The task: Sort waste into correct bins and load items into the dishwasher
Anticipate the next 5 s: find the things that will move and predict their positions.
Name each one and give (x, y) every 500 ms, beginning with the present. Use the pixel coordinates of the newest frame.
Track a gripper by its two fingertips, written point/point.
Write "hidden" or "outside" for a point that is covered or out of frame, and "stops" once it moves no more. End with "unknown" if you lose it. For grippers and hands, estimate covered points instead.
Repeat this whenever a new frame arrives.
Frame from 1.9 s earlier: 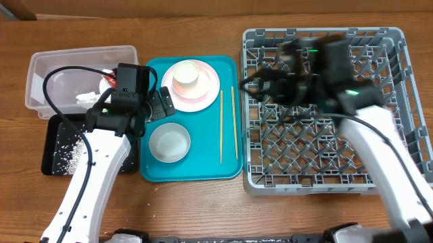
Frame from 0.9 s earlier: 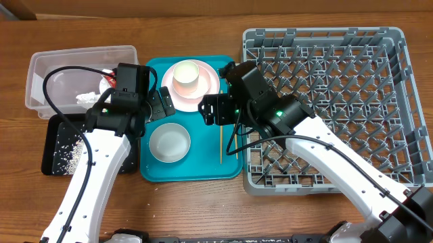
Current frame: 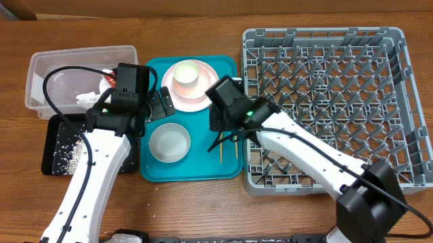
wooden chopstick: (221, 126) (221, 126) (221, 126) (221, 126) (221, 126) (221, 126) (221, 126) (221, 128) (223, 113) (239, 111) (254, 108)
robot's right gripper: (214, 118)/(231, 118) (215, 119)/(229, 119) (216, 120)/(226, 120) (213, 118)/(221, 117) (214, 120)/(223, 120) (221, 123)/(228, 123) (221, 123)/(225, 123) (224, 124)/(224, 124) (226, 108)/(226, 108) (257, 99)/(258, 99) (268, 99)/(268, 99)

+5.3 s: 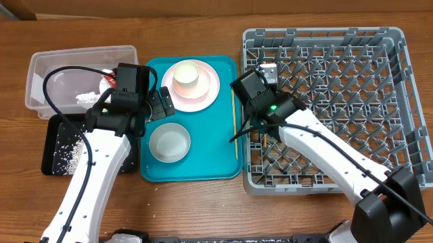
wooden chopstick: (264, 106) (262, 110) (262, 116) (261, 120) stops
robot's right gripper: (266, 100)/(266, 100) (261, 103)/(261, 103) (258, 106)/(262, 105) (244, 104)/(249, 103) (203, 108)/(209, 107) (203, 117)/(213, 115) (214, 120)/(224, 118) (219, 121)/(231, 120) (223, 121)/(235, 121) (219, 121)/(233, 121) (221, 124)/(230, 123)

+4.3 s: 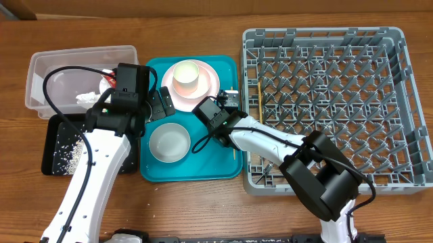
wooden chopstick: (233, 124) (228, 123) (224, 123) (237, 112) (254, 99) (263, 94) (258, 107) (253, 122) (251, 126) stops
robot's left gripper: (131, 111)/(165, 100) (131, 111)/(165, 100) (131, 111)/(165, 100) (131, 111)/(165, 100) (131, 111)/(165, 100) (131, 111)/(165, 100) (131, 111)/(165, 100) (131, 111)/(165, 100) (131, 111)/(165, 100) (88, 111)/(124, 98) (38, 130)/(73, 110)
robot's right gripper: (221, 121)/(235, 121) (219, 123)/(231, 122) (224, 124)/(226, 124) (226, 115)/(226, 115) (259, 96)/(259, 96) (265, 102)/(265, 102) (263, 108)/(264, 108) (244, 107)/(253, 106) (197, 126)/(205, 123) (185, 132)/(193, 129) (157, 155)/(164, 149)

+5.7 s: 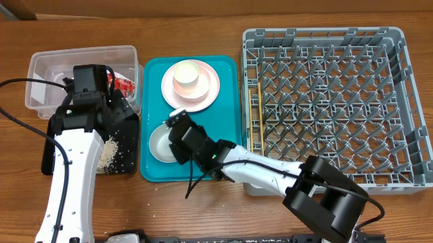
pale grey bowl: (170, 142) (170, 142) (174, 142) (192, 139) (197, 135) (198, 134) (198, 134) (199, 135) (200, 136) (196, 136) (191, 135)
robot's right gripper: (178, 138)/(178, 138) (183, 136)/(183, 136) (189, 137)/(189, 137) (210, 129)/(211, 129) (181, 132)/(189, 128) (171, 149)/(181, 143) (176, 152)/(185, 146) (183, 153)/(189, 148) (186, 153)/(190, 150) (189, 151)/(190, 151) (179, 152)/(179, 152)

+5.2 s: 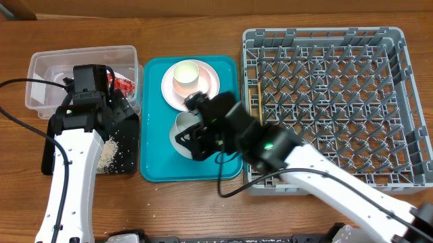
pale grey bowl: (189, 135) (226, 134) (267, 131) (269, 142) (265, 154) (265, 160) (266, 161) (270, 163) (277, 166) stops
robot's right gripper: (179, 140)/(179, 140) (227, 124)/(227, 124) (274, 117)/(274, 117) (271, 132)/(271, 132) (269, 144)/(269, 144) (268, 150)/(268, 150) (268, 151)/(268, 151) (273, 150)/(273, 150) (291, 140)/(293, 142) (303, 143)/(305, 144) (285, 162)/(286, 162)

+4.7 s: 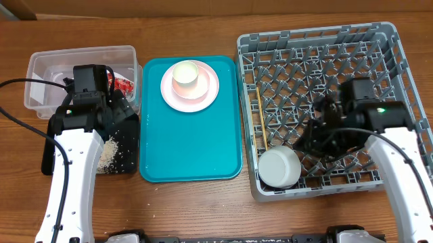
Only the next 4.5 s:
robot's right gripper: (293, 149)/(294, 150) (293, 162)/(295, 162) (278, 158)/(279, 158) (286, 171)/(288, 171) (280, 141)/(283, 141) (249, 127)/(259, 126) (247, 125)/(251, 124) (247, 122)/(249, 122) (246, 120)/(247, 120) (243, 113)/(249, 113)

